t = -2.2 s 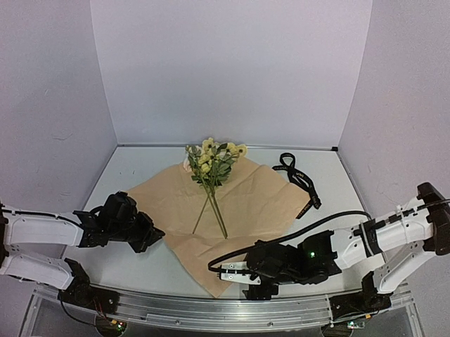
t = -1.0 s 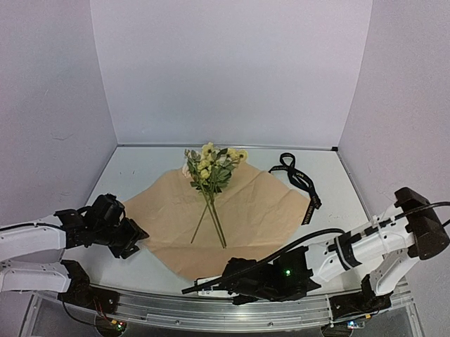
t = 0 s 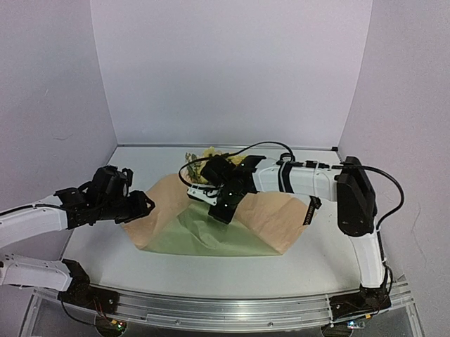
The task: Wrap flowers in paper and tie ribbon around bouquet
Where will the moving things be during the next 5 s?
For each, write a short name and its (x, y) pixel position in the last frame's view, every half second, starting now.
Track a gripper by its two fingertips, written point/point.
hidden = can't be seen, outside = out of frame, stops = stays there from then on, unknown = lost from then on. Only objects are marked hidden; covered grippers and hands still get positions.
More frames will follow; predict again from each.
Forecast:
left gripper: (155, 204)/(152, 209) (176, 219)/(174, 223) (176, 229)/(174, 232) (173, 231)/(171, 234) (176, 227)/(174, 230) (175, 238)/(173, 241) (170, 242)/(168, 245) (160, 242)/(158, 245) (149, 241)/(147, 244) (148, 233)/(146, 236) (164, 215)/(162, 218)
right gripper: (209, 211)/(210, 214) (205, 207)/(206, 211) (207, 205)/(209, 209) (228, 193)/(236, 211) (236, 229)/(248, 233) (243, 245)/(251, 248) (249, 247)/(255, 251) (256, 245)/(261, 250) (263, 244)/(268, 249) (270, 247)/(280, 252) (274, 251)/(287, 258)

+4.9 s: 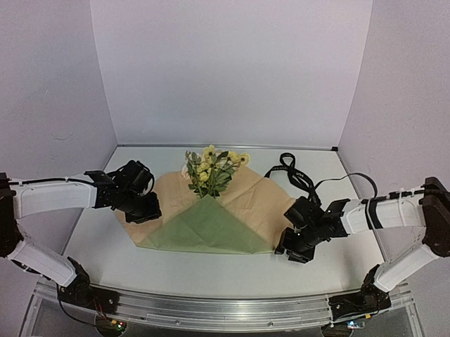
tan and green wrapping paper: (213, 213) (213, 213) (213, 213) (214, 214) (214, 216) (214, 216) (214, 216) (213, 215) (204, 213) (196, 212) (194, 215)
left gripper: (161, 213)/(159, 216) (177, 221)/(175, 224) (202, 224)/(199, 227) (224, 231)/(222, 234) (248, 241)/(246, 244) (243, 237)/(240, 240) (230, 231)/(228, 233) (217, 226)/(215, 229) (203, 236)/(201, 239) (190, 242)/(188, 244) (180, 201)/(177, 205)
right gripper: (275, 253)/(289, 259) (272, 246)/(279, 253) (278, 245)/(282, 249) (284, 242)/(287, 245) (291, 238)/(293, 241) (292, 236)/(294, 239) (291, 234)/(293, 237) (285, 232)/(288, 234) (249, 221)/(251, 224) (212, 212)/(215, 214) (198, 218)/(200, 221)

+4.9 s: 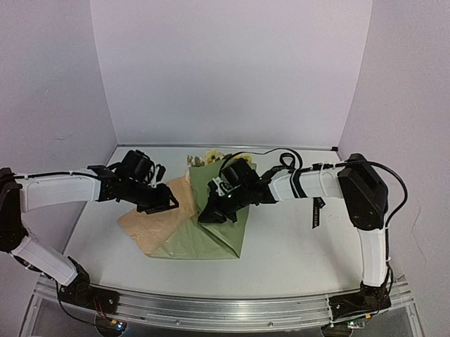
tan and green wrapping paper: (195, 215) (191, 213) (190, 213) (189, 213) stops
left gripper: (179, 204)/(177, 207) (190, 183)/(178, 192) (189, 185)/(181, 192) (189, 187)/(184, 191) (187, 188)/(186, 190) (182, 186)/(181, 188) (177, 183)/(176, 186) (189, 203)/(188, 205) (193, 224)/(191, 227) (192, 225)/(190, 228) (189, 227)/(187, 229)
right gripper: (198, 219)/(200, 222) (193, 213)/(195, 216) (197, 217)/(203, 222) (202, 220)/(211, 227) (206, 223)/(218, 231) (209, 226)/(220, 234) (211, 228)/(221, 236) (211, 228)/(223, 237) (212, 202)/(224, 214) (214, 185)/(224, 199) (215, 191)/(225, 205)

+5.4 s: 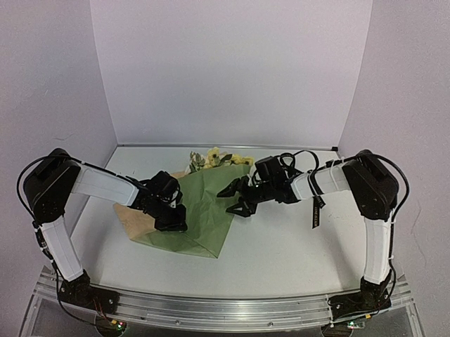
tan and green wrapping paper: (186, 211) (185, 209) (184, 207) (184, 206) (184, 206) (182, 203) (179, 200) stops
yellow flower bunch: (212, 189) (210, 186) (208, 183) (206, 182) (206, 182) (204, 182) stops
left gripper: (187, 227)/(185, 230) (187, 227)/(185, 230) (186, 227)/(184, 230) (185, 227)/(183, 230) (184, 224)/(182, 227) (170, 223)/(166, 227) (147, 230)/(139, 238) (141, 227)/(134, 236) (137, 225)/(135, 229) (140, 217)/(138, 220) (138, 220)/(136, 222)
right gripper: (217, 195)/(226, 210) (220, 192)/(228, 206) (223, 188)/(230, 202) (226, 189)/(233, 201) (212, 222)/(219, 227) (202, 237)/(205, 240) (187, 238)/(190, 241) (186, 237)/(189, 240) (186, 237)/(189, 240) (186, 237)/(189, 240) (173, 234)/(176, 236)

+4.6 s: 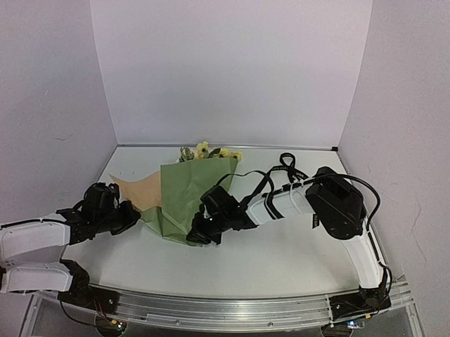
tan and green wrapping paper: (179, 198) (179, 200) (180, 200) (186, 198) (191, 197) (193, 197) (200, 199) stops
left gripper: (141, 215)/(139, 218) (137, 221)/(136, 224) (141, 220)/(140, 223) (154, 216)/(153, 219) (163, 215)/(162, 218) (169, 214)/(168, 218) (185, 219)/(184, 222) (196, 225)/(194, 228) (198, 229)/(195, 232) stops
right gripper: (186, 237)/(188, 240) (170, 233)/(172, 236) (163, 233)/(166, 236) (166, 235)/(168, 238) (178, 235)/(181, 237) (199, 233)/(203, 236) (205, 234)/(207, 237) (213, 234)/(217, 237) (213, 207)/(223, 215) (213, 208)/(222, 217) (212, 207)/(218, 212)

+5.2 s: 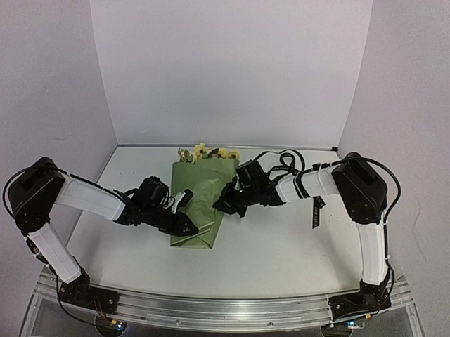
left gripper: (199, 230)/(197, 233) (191, 234)/(189, 237) (189, 238)/(187, 240) (189, 233)/(188, 235) (191, 234)/(189, 237) (192, 237)/(191, 239) (193, 237)/(191, 239) (193, 237)/(191, 239) (191, 231)/(190, 233) (188, 217)/(186, 220) (185, 205)/(184, 208)
right gripper: (212, 206)/(216, 209) (211, 204)/(214, 207) (215, 210)/(218, 213) (219, 214)/(222, 216) (221, 210)/(226, 214) (217, 213)/(224, 217) (210, 225)/(216, 228) (205, 237)/(210, 239) (204, 239)/(208, 242) stops

